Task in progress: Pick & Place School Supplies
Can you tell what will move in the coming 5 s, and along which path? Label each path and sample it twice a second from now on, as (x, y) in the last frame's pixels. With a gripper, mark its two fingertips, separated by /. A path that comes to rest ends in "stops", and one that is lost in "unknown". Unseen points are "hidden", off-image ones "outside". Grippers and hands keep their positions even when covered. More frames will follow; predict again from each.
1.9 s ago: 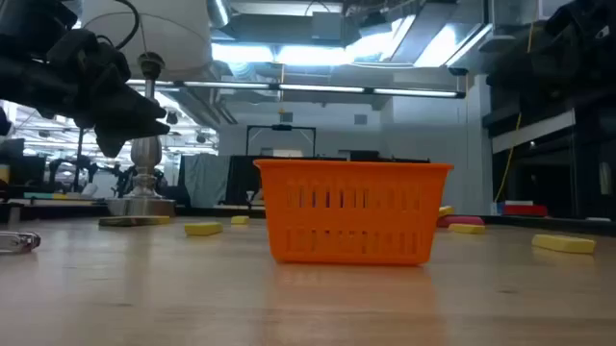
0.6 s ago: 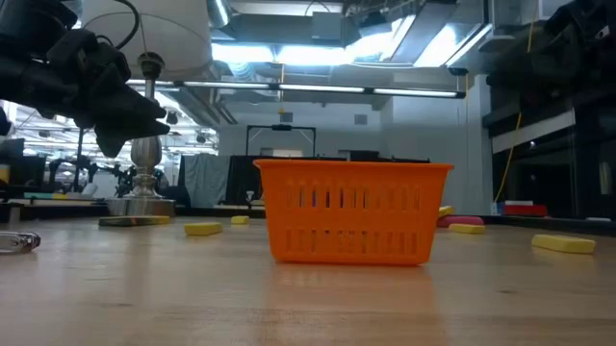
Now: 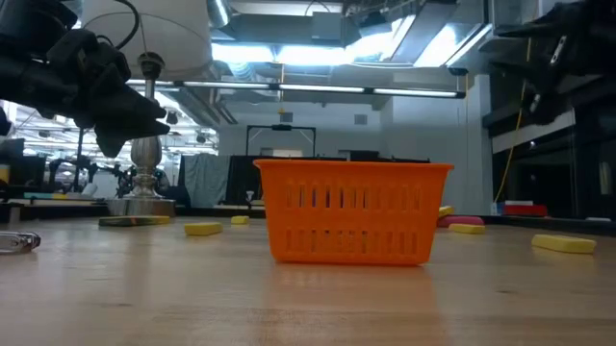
robot's left gripper: (169, 132)/(166, 119) (169, 132)/(166, 119) (184, 90)/(183, 70) outside outside (172, 92)/(184, 85) (140, 145)/(170, 148) (106, 204)/(145, 208) (118, 204)/(155, 208) (118, 215)/(153, 220) (122, 223)/(153, 227)
robot's right gripper: (495, 41)/(488, 67) outside/(496, 26) outside/(482, 5) outside outside outside outside outside outside outside outside

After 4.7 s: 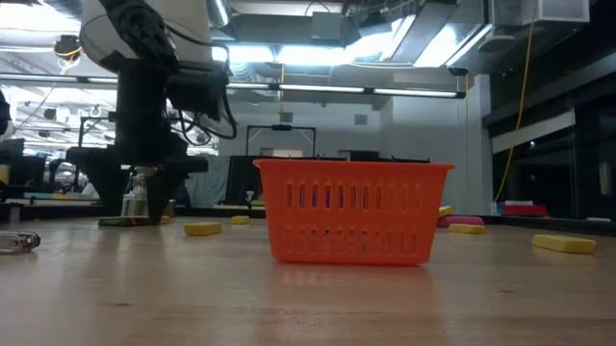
green and yellow crayon box: (134, 221) (144, 217) (154, 213) (251, 161) (293, 121) (328, 143) hidden hidden hidden hidden hidden
robot's left gripper: (118, 221)/(153, 227) (129, 224)/(152, 227) (147, 216)/(168, 216) (251, 169)/(268, 153) (291, 135)/(304, 115) (329, 155)/(346, 132) (326, 138)/(344, 114) outside outside outside outside
robot's right gripper: outside outside outside outside outside outside outside outside (411, 103)/(424, 122) (438, 154)/(449, 172) (443, 184)/(456, 199)

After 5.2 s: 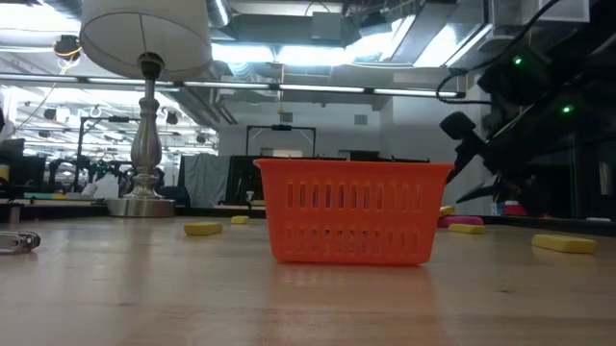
yellow eraser: (441, 212) (441, 212) (441, 212) (439, 214) (439, 214) (441, 214) (438, 209) hidden (357, 102) (347, 132) hidden
robot's right gripper: (442, 191)/(456, 206) (424, 203)/(438, 216) (424, 213)/(440, 225) (425, 210)/(440, 222) (425, 217)/(440, 229) (422, 214)/(436, 226) (423, 217)/(434, 225) (405, 205)/(408, 208) (371, 109)/(373, 114) (345, 144)/(348, 148) (346, 154)/(352, 161)

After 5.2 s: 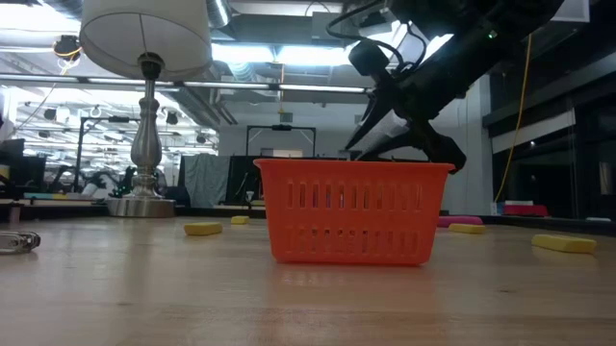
robot's right gripper: (344, 152)/(355, 164) (404, 103)/(415, 125) outside outside outside outside outside outside outside outside (425, 85)/(412, 96)

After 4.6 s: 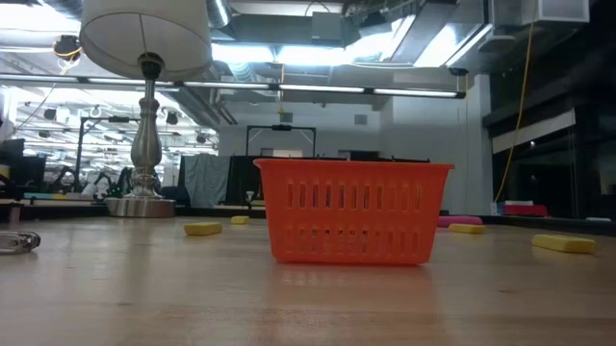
flat yellow and green box: hidden hidden hidden (334, 143) (338, 166) (334, 167) hidden hidden hidden hidden hidden
robot's left gripper: outside outside outside outside outside outside outside (160, 14)/outside (107, 87)/(129, 67) (168, 105)/(194, 82) (200, 169)/(228, 149)
robot's right gripper: outside (379, 88)/(376, 94) (321, 131)/(335, 135) (314, 129)/(336, 142) (316, 160)/(341, 172) (311, 157)/(335, 169) (306, 155)/(336, 170) (304, 99)/(334, 124) outside/(367, 21) outside outside

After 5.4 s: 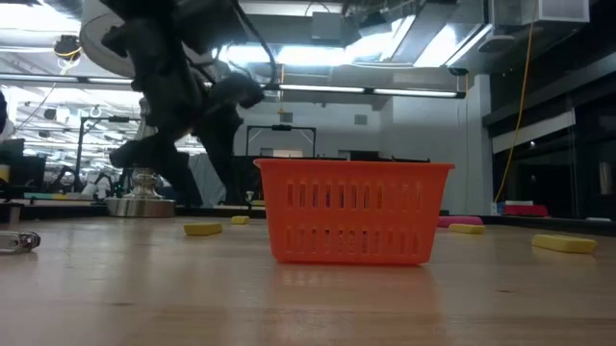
robot's left gripper: (199, 206)/(228, 191) (193, 220)/(221, 209) (204, 217)/(232, 204) (199, 229)/(227, 219) (188, 232)/(216, 223) (175, 235)/(201, 229) (201, 217)/(224, 209) (191, 234)/(215, 227) (182, 242)/(202, 238) (193, 227)/(202, 225) (207, 212)/(208, 212)

